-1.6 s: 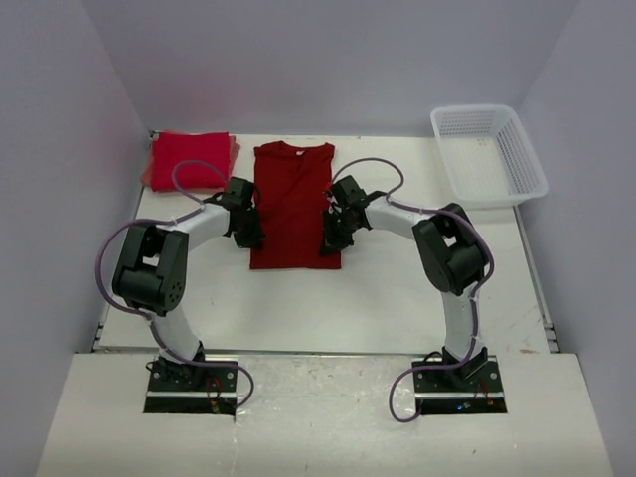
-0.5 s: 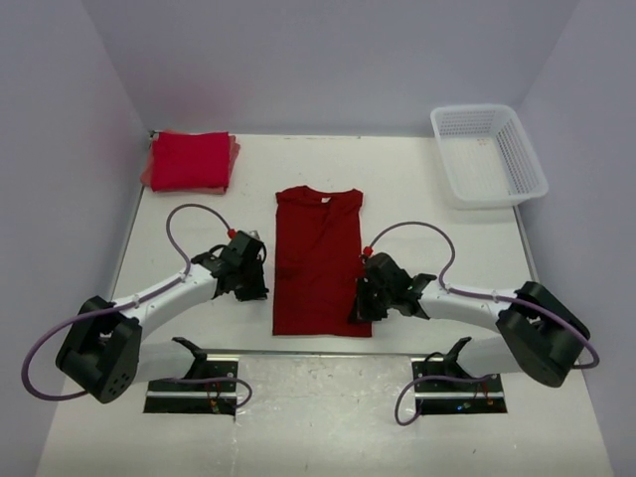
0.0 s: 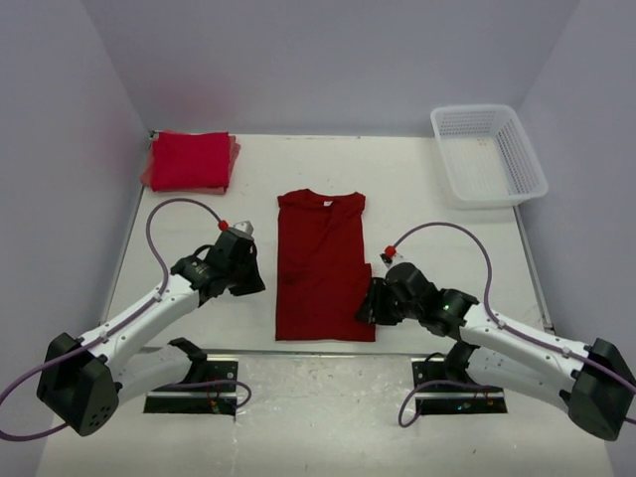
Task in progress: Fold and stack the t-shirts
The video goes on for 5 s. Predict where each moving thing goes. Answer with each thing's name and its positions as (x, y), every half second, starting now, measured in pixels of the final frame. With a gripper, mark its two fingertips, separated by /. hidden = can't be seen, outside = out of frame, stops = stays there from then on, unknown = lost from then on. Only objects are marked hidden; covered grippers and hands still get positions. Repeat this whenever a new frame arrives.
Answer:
robot's left gripper: (263, 287)/(263, 287) (265, 294)/(265, 294) (265, 297)/(265, 297) (264, 316)/(268, 315) (270, 328)/(280, 327) (275, 335)/(284, 334) (284, 338)/(284, 338) (284, 330)/(284, 330) (277, 334)/(277, 334) (274, 336)/(274, 336) (283, 306)/(283, 306)
robot's right gripper: (355, 317)/(363, 317) (369, 338)/(380, 340) (367, 337)/(371, 338) (369, 339)/(369, 339) (369, 339)/(369, 339) (369, 339)/(369, 339) (369, 339)/(369, 339) (361, 320)/(361, 320) (370, 333)/(370, 333) (380, 337)/(380, 337) (373, 306)/(373, 306)

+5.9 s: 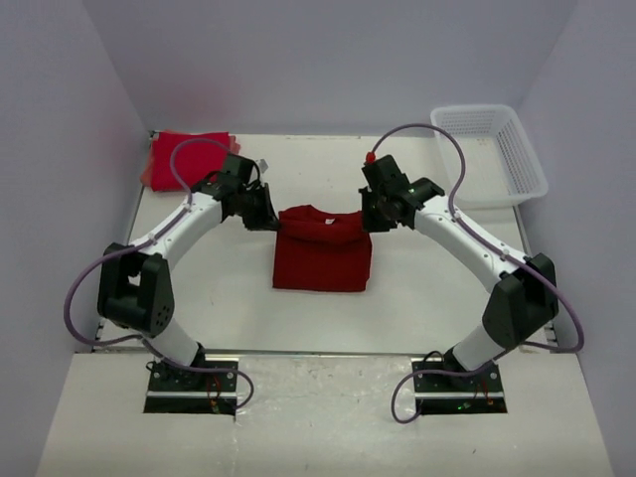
dark red t-shirt: (323, 250) (320, 241) (319, 229) (322, 226) (324, 226) (324, 226) (324, 226) (327, 231) (335, 240) stops
robot's left gripper: (281, 228)/(281, 228) (287, 208)/(287, 208) (289, 202)/(289, 202) (287, 198)/(290, 197) (315, 174)/(315, 174) (334, 205)/(334, 205) (333, 201)/(333, 201) (329, 190)/(329, 190) (309, 189)/(309, 189) (317, 181)/(317, 181) (315, 212)/(315, 212)
robot's right gripper: (365, 229)/(365, 229) (356, 213)/(356, 213) (365, 212)/(365, 212) (370, 206)/(371, 206) (377, 185)/(380, 185) (337, 223)/(337, 223) (333, 243)/(333, 243) (344, 258)/(344, 258) (356, 258)/(356, 258) (352, 212)/(352, 212) (370, 226)/(370, 226)

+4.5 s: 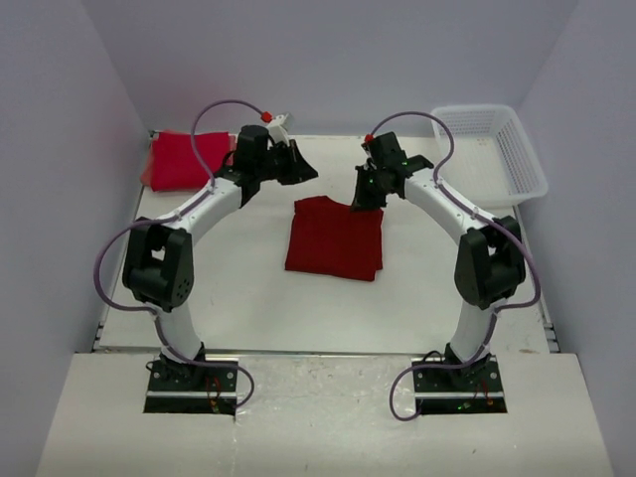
dark red t-shirt: (335, 240) (335, 240) (340, 237) (337, 236) (337, 236) (337, 236) (337, 236) (345, 236) (355, 236) (352, 228) (331, 203)
robot's left gripper: (316, 174)/(316, 174) (316, 209)/(316, 209) (304, 211)/(304, 211) (270, 199)/(277, 197) (270, 231)/(290, 225) (283, 237)/(298, 229) (287, 237)/(302, 229) (307, 233)/(319, 227) (325, 232)/(330, 229) (332, 225)/(332, 225) (305, 193)/(305, 193)
robot's right gripper: (352, 211)/(352, 211) (367, 226)/(367, 226) (374, 223)/(374, 223) (356, 205)/(359, 206) (351, 232)/(359, 232) (348, 235)/(356, 235) (350, 234)/(358, 234) (353, 234)/(361, 234) (359, 231)/(368, 231) (361, 236)/(370, 236) (360, 241)/(369, 241)

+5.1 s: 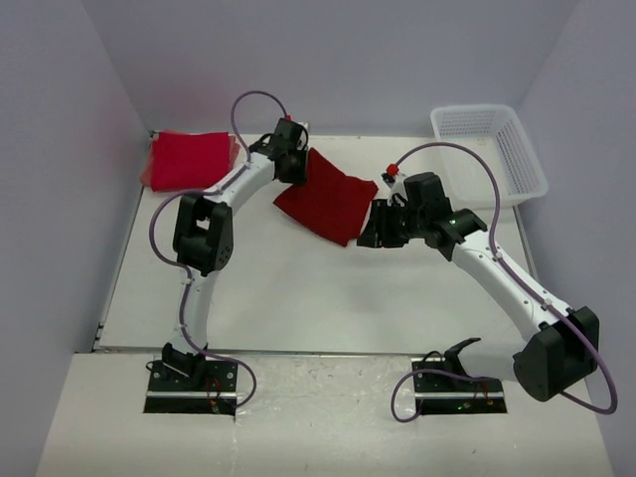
dark red t-shirt: (327, 198) (278, 168) (267, 165) (246, 154) (229, 145) (230, 129) (229, 122) (225, 127) (205, 142) (185, 157) (180, 157)
robot's left gripper: (302, 183)/(302, 183) (258, 152)/(258, 152) (245, 148)/(245, 148) (226, 133)/(226, 133) (220, 120)/(220, 120) (217, 108)/(217, 108) (213, 101)/(213, 101) (209, 107)/(209, 107) (174, 118)/(174, 118) (155, 148)/(156, 148) (128, 133)/(154, 132)
robot's right gripper: (359, 242)/(368, 241) (356, 248)/(365, 247) (354, 258)/(363, 258) (352, 262)/(361, 261) (351, 264)/(359, 264) (348, 267)/(357, 267) (348, 268)/(356, 267) (349, 270)/(357, 270) (350, 272)/(358, 271) (348, 274)/(357, 274) (342, 279)/(351, 279)

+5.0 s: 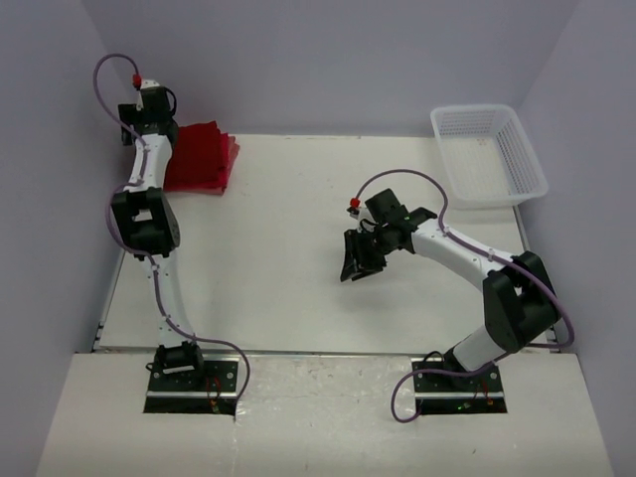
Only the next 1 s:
robot's left gripper: (126, 139)/(151, 137) (188, 89)/(223, 87) (279, 183)/(313, 186)
robot's right gripper: (342, 279)/(351, 278) (345, 270)/(354, 269) (351, 247)/(360, 243)

